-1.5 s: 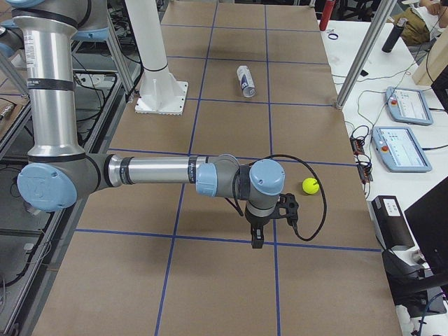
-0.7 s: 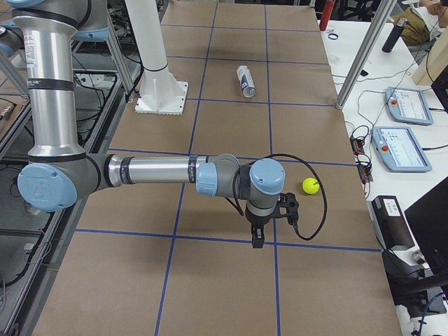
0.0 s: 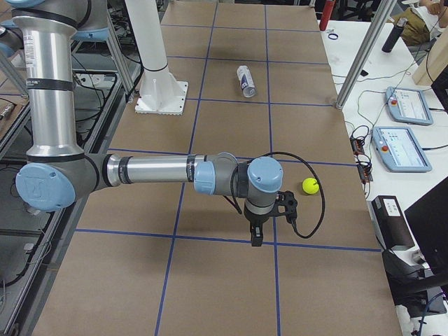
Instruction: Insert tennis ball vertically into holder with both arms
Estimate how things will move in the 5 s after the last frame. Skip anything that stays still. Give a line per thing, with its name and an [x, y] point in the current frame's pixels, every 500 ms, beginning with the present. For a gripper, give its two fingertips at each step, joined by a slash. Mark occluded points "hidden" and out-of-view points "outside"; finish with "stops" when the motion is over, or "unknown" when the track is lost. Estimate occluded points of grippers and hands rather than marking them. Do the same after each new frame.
robot's left gripper: outside/[257, 0] outside outside [274, 13]/[268, 17] [267, 35]/[258, 38] [259, 58]/[246, 61] [259, 69]/[244, 73] [256, 78]/[241, 82] [256, 82]/[241, 85] [255, 84]/[240, 88] [255, 86]/[240, 89]

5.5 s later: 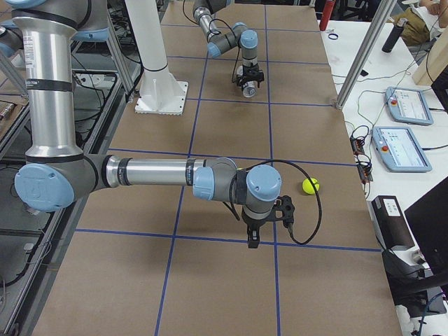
clear tennis ball can: [246, 81] [246, 81] [246, 81] [246, 81] [246, 81] [249, 78] [256, 71] [262, 66] [266, 69] [269, 72] [264, 77]
robot's left gripper: [256, 87]/[241, 90] [255, 89]/[240, 92] [255, 92]/[240, 94] [256, 91]/[241, 94] [255, 92]/[241, 94] [257, 89]/[245, 92] [267, 73]/[254, 78] [275, 61]/[263, 67] [280, 52]/[269, 57] [278, 54]/[268, 58] [273, 60]/[264, 64]

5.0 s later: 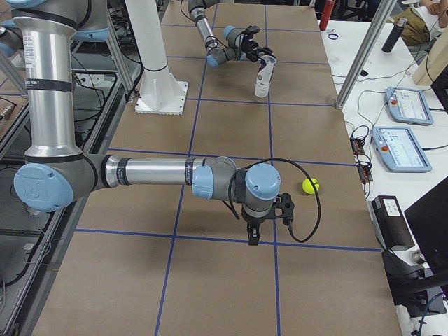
robot's left gripper: [273, 59]/[264, 64] [271, 63]/[262, 67] [269, 65]/[260, 69] [269, 64]/[258, 69] [269, 57]/[257, 61] [268, 41]/[256, 46] [263, 32]/[252, 39] [257, 41]/[248, 46] [256, 51]/[248, 56] [254, 55]/[247, 61] [255, 58]/[247, 64]
robot's right gripper: [250, 213]/[251, 238] [250, 212]/[251, 238] [251, 212]/[252, 238] [251, 212]/[252, 238] [251, 211]/[253, 237] [252, 211]/[253, 236] [254, 202]/[256, 227] [265, 182]/[267, 205] [264, 152]/[265, 173] [253, 153]/[255, 171] [244, 157]/[246, 174]

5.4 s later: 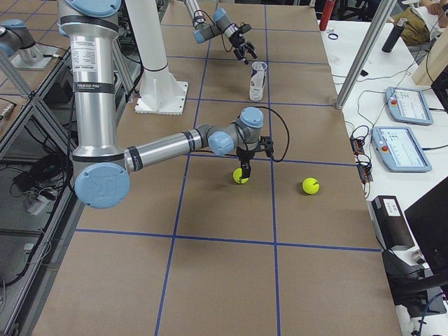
yellow tennis ball: [241, 176] [241, 176] [241, 176] [241, 176] [248, 163] [254, 149] [260, 136] [265, 125] [267, 119] [266, 116] [266, 112]
robot's left gripper: [254, 59]/[247, 64] [255, 59]/[247, 65] [255, 60]/[247, 65] [255, 60]/[247, 66] [255, 60]/[247, 66] [251, 70]/[243, 76] [249, 76]/[240, 81] [250, 80]/[241, 85] [252, 80]/[243, 86] stops
robot's right gripper: [241, 161]/[244, 178] [241, 165]/[244, 181] [240, 166]/[243, 182] [240, 167]/[243, 181] [246, 159]/[248, 171] [256, 141]/[259, 153] [261, 129]/[264, 141] [265, 118]/[267, 131] [267, 113]/[269, 125] [267, 107]/[269, 119] [267, 104]/[269, 116]

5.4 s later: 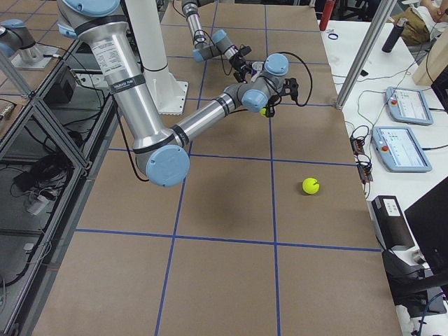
yellow tennis ball: [266, 109] [266, 109] [265, 109] [265, 106] [265, 103] [265, 99] [267, 87] [271, 69] [271, 59] [269, 58] [266, 59]
robot's left gripper: [256, 80]/[247, 87] [258, 80]/[250, 87] [259, 84]/[251, 91] [260, 85]/[252, 92] [260, 86]/[252, 93] [261, 87]/[253, 94] stops
robot's right gripper: [267, 103]/[268, 115] [266, 102]/[268, 114] [266, 102]/[268, 114] [266, 102]/[268, 114] [266, 100]/[267, 112] [266, 96]/[267, 108] [266, 81]/[267, 93] [270, 63]/[270, 75] [271, 52]/[270, 64] [267, 53]/[267, 64] [266, 54]/[266, 65]

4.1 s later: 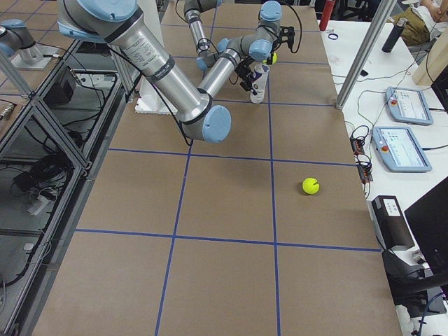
yellow tennis ball: [270, 57] [268, 58] [266, 61] [263, 80] [260, 96] stops
robot's right gripper: [270, 52]/[269, 64] [266, 54]/[266, 65] [266, 54]/[266, 65] [266, 51]/[265, 67] [271, 56]/[270, 72] [295, 90]/[298, 105] [311, 125]/[317, 139] [318, 159]/[328, 173] [315, 170]/[325, 185] [309, 175]/[318, 190] [306, 180]/[316, 194]

